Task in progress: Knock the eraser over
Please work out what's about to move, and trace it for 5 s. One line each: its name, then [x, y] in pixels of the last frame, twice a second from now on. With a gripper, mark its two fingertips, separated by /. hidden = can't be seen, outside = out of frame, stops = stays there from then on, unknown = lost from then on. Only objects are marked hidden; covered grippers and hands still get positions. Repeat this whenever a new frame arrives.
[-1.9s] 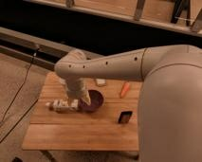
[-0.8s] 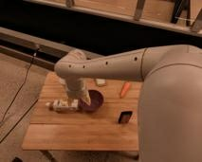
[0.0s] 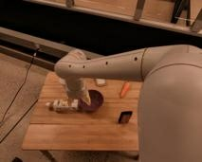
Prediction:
robot's right gripper: [71, 106]/[91, 104] [71, 106]/[91, 104] [71, 106]/[91, 104] [71, 106]/[91, 104] [74, 105]/[94, 105] [83, 108]/[102, 110] [90, 113]/[109, 116] [95, 118]/[113, 122] [102, 122]/[120, 127] [108, 120]/[126, 124] [111, 110]/[129, 113]

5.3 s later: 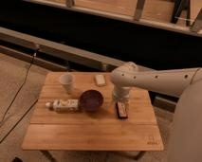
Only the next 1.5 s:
robot's right gripper: [110, 106]/[128, 108] [109, 102]/[126, 103] stops

